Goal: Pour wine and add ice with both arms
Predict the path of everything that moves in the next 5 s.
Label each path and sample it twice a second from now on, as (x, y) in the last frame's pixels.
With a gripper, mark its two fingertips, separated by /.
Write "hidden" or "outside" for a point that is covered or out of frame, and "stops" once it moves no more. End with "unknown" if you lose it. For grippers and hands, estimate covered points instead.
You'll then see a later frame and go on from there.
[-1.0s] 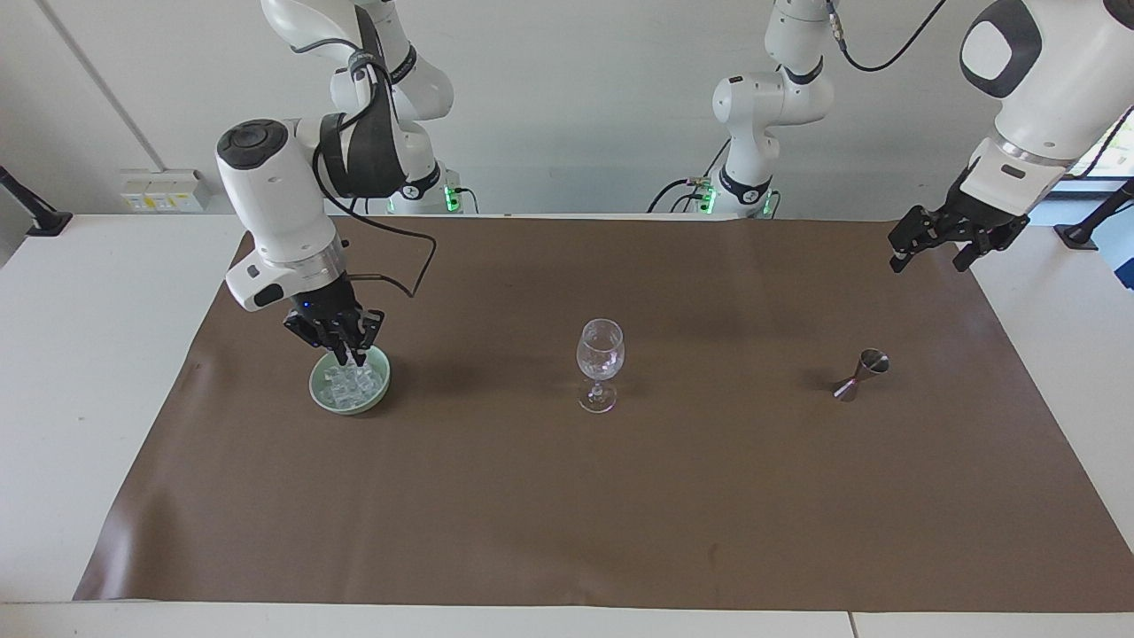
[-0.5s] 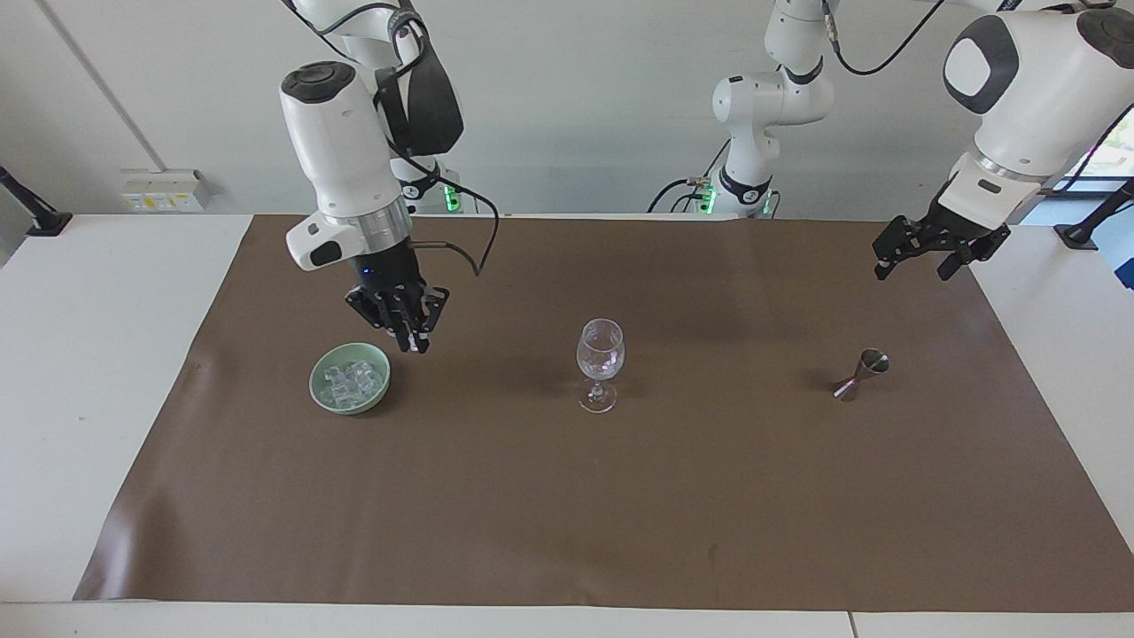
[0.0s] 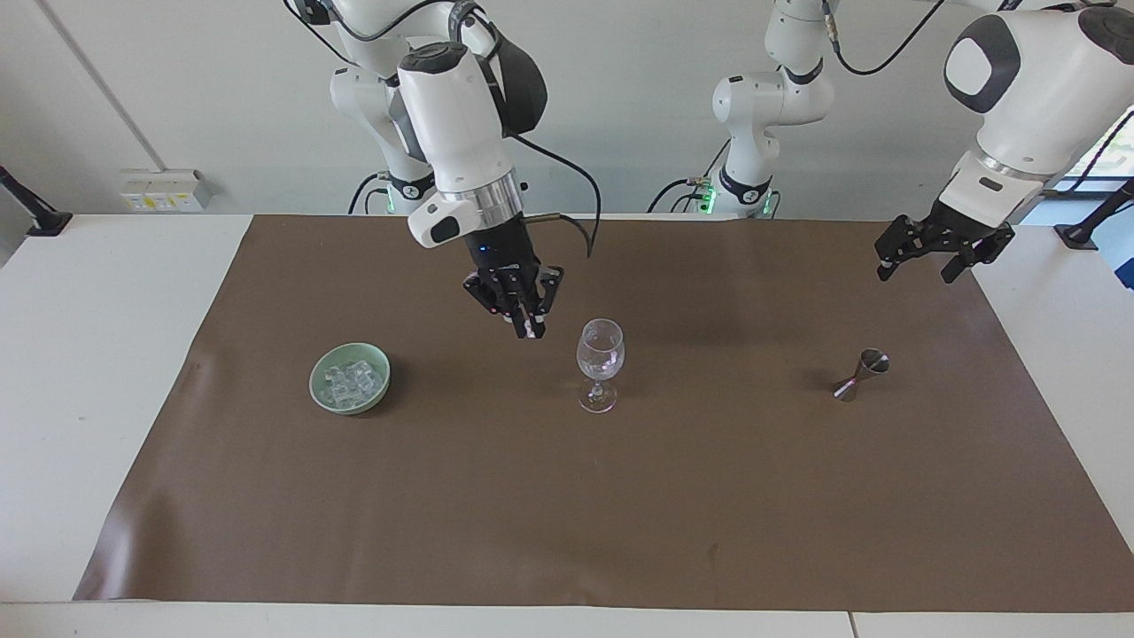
clear ice cube: (530, 333) (565, 327) (601, 326) (601, 334) (602, 340) (601, 360) stops
robot's left gripper: (885, 276)/(945, 278) (886, 276)/(946, 278) (880, 276)/(940, 278) (874, 274)/(934, 277) (872, 271)/(931, 274) (872, 271)/(931, 274) (871, 271)/(931, 274) (870, 271)/(930, 274) (870, 271)/(929, 274) (874, 265)/(935, 269) (885, 241)/(948, 245)
robot's right gripper: (523, 335)/(537, 335) (583, 323)/(597, 322) (593, 334)/(607, 333) (595, 336)/(609, 336) (595, 337)/(611, 337) (568, 337)/(624, 335) (488, 348)/(548, 355) (386, 308)/(445, 323) (305, 265)/(363, 281) (245, 254)/(304, 267) (253, 236)/(312, 247)

